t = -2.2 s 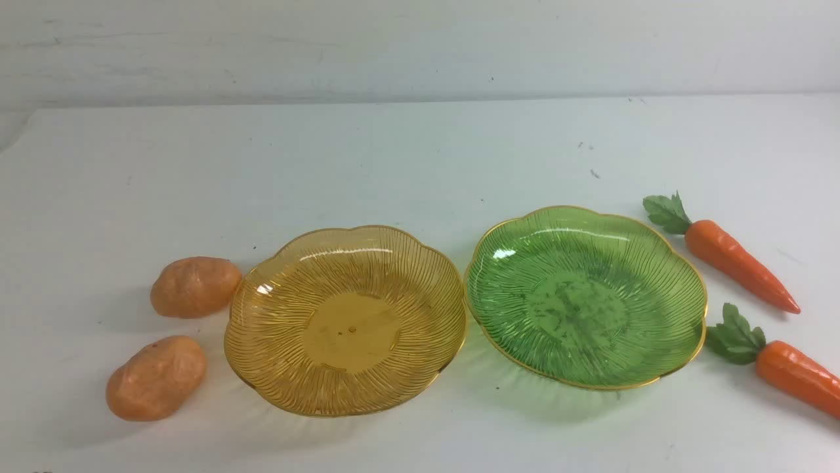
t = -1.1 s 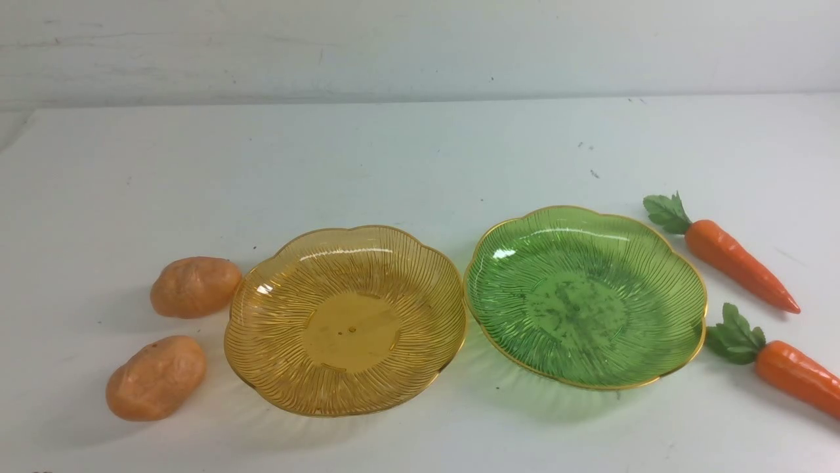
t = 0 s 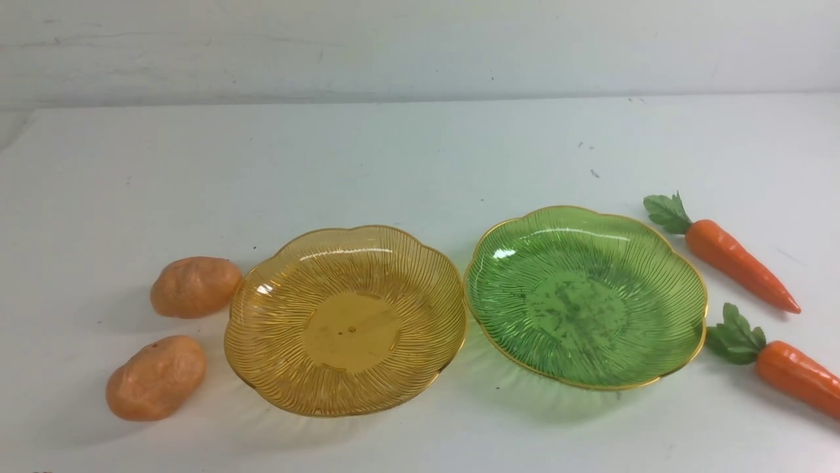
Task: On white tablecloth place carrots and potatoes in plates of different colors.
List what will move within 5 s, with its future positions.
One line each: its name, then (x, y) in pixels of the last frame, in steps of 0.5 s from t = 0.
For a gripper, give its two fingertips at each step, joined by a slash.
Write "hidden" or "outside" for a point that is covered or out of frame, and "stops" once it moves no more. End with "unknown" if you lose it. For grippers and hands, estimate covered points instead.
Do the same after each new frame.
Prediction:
orange carrot with green leaves: (791, 369) (791, 369) (791, 369) (793, 360) (800, 264) (665, 211) (574, 280) (564, 296) stops
orange carrot with green leaves: (722, 252) (722, 252) (722, 252) (722, 252) (722, 252) (722, 252) (722, 252) (722, 252) (722, 252) (742, 204) (706, 183)
robot's right gripper: outside outside outside outside outside (681, 270)/(713, 269) (611, 306)/(667, 292) (819, 236)/(822, 235) (773, 277)/(809, 277) (748, 331)/(785, 332) (738, 226)/(763, 231)

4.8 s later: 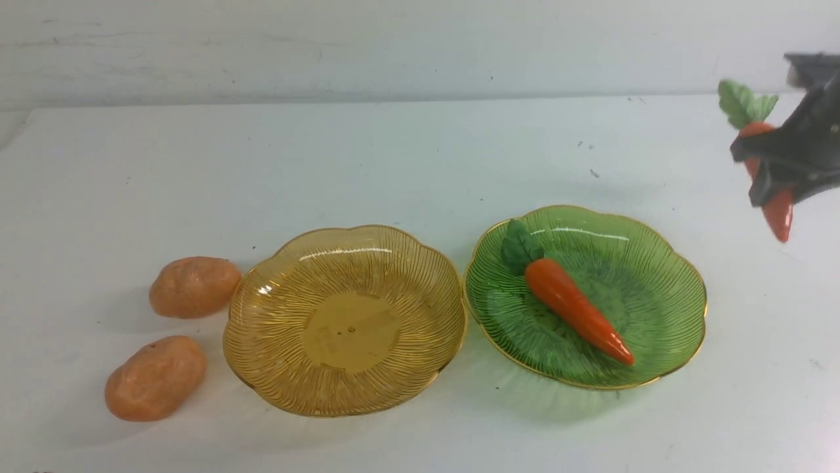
orange carrot with green leaves: (761, 156) (622, 223) (583, 276) stops
brown potato: (156, 378) (156, 378) (156, 378) (156, 378) (156, 378) (156, 378) (156, 378) (149, 345) (140, 304) (210, 258) (337, 323)
robot's left gripper: outside outside outside outside (24, 400)/(24, 400) (17, 428)/(19, 428) (51, 373)/(114, 377) (111, 373)/(186, 385) (132, 369)/(178, 380) (169, 238)/(215, 245) (316, 325)/(367, 339)
robot's right gripper: (785, 254)/(811, 257) (648, 307)/(677, 302) (644, 310)/(667, 306) (778, 349)/(778, 349) (825, 360)/(825, 360) (816, 372)/(816, 372) (814, 378)/(814, 378) (814, 379)/(814, 379) (814, 379)/(814, 379) (812, 383)/(812, 383) (810, 396)/(810, 396)

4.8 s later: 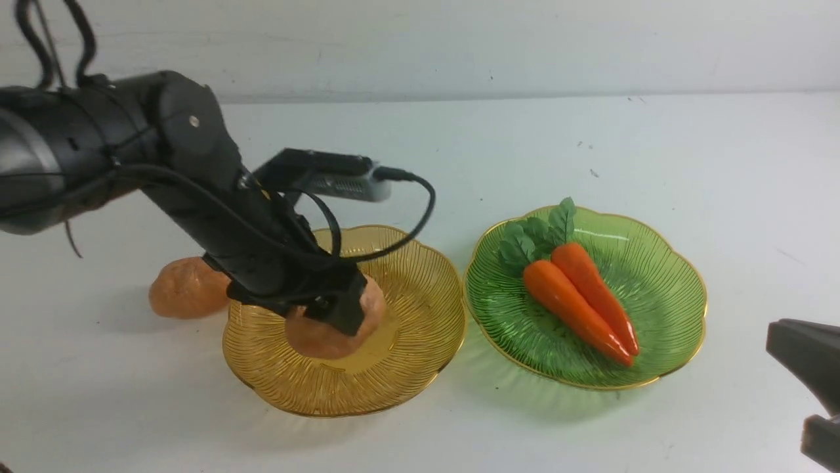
brown potato: (335, 317) (340, 332) (345, 345) (345, 349) (347, 353) stops
brown potato: (196, 286) (196, 286) (196, 286) (196, 286) (191, 284) (157, 213) (307, 209) (314, 271) (318, 275) stops
robot's left gripper: (298, 304)/(342, 315) (319, 298)/(380, 313) (175, 225)/(178, 226) (176, 273)/(199, 281) (182, 280)/(219, 313) (144, 192)/(180, 207) (307, 252)/(348, 264) (286, 195)/(324, 204) (233, 91)/(233, 91) (237, 99)/(237, 99) (233, 99)/(233, 99)
robot's right gripper: (810, 396)/(810, 396) (810, 397)/(810, 397) (810, 401)/(810, 401) (810, 401)/(810, 401) (810, 401)/(810, 401) (810, 401)/(810, 401) (810, 401)/(810, 401) (808, 407)/(808, 407) outside outside outside

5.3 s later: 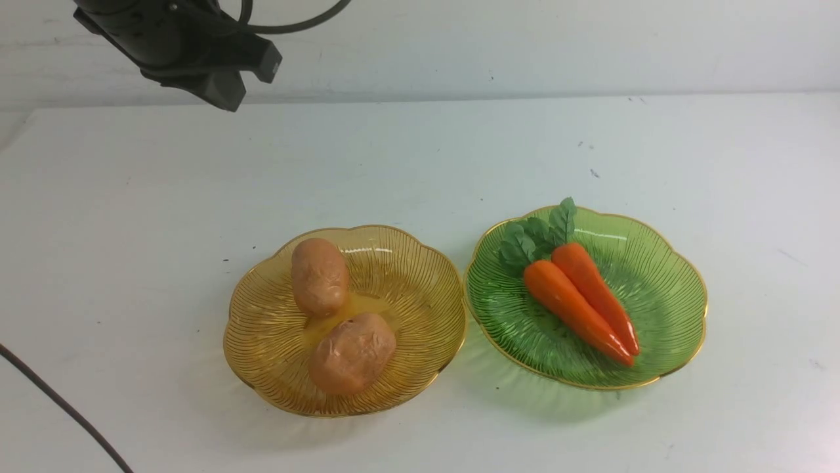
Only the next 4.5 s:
robot's left gripper: (229, 96)/(229, 96) (166, 150)/(166, 150) (70, 309)/(70, 309) (139, 353)/(139, 353) (144, 423)/(144, 423) outside outside stops

